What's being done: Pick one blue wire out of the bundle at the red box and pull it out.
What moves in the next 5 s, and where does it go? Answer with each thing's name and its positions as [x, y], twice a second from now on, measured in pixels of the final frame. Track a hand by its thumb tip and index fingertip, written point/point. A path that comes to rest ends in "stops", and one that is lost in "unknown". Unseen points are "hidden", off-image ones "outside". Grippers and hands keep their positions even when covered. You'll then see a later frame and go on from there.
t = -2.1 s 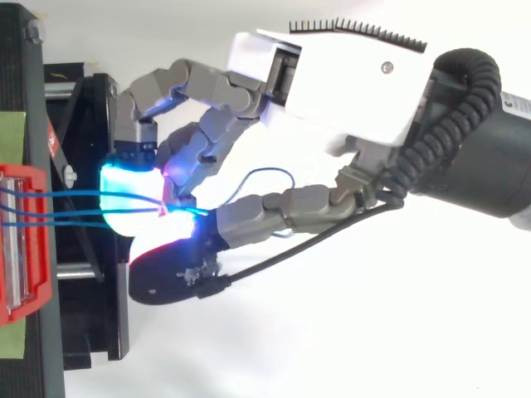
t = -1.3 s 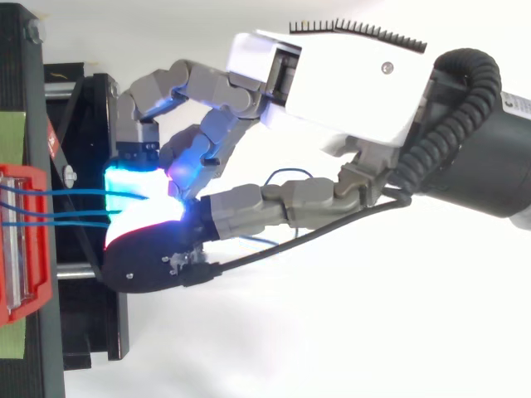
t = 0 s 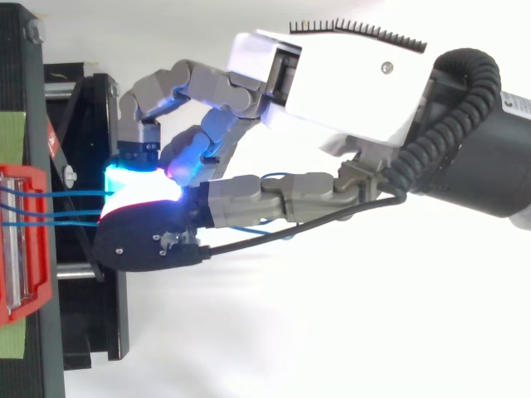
blue wire: [149, 196] [149, 197] [149, 199] [147, 203] [142, 205] [141, 203] [139, 199] [138, 198] [136, 195] [130, 188] [125, 184]
robot hand with glowing fingertips: [103, 224]/[133, 230] [106, 230]/[133, 230] [111, 238]/[132, 231] [118, 254]/[131, 235] [128, 278]/[127, 235] [104, 251]/[128, 235] [105, 231]/[131, 234] [106, 231]/[134, 234] [108, 227]/[137, 231] [111, 218]/[140, 223] [114, 214]/[144, 218]

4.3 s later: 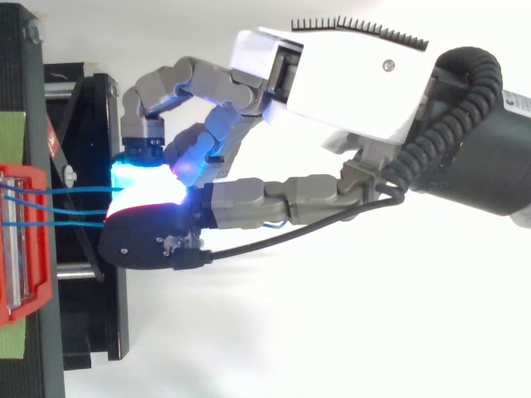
blue wire: [133, 190] [127, 185] [121, 181] [113, 170] [105, 159] [105, 164] stops
robot hand with glowing fingertips: [109, 220]/[139, 226] [113, 216]/[143, 220] [117, 211]/[147, 215] [122, 199]/[153, 199] [130, 186]/[160, 182] [134, 189]/[164, 186] stops

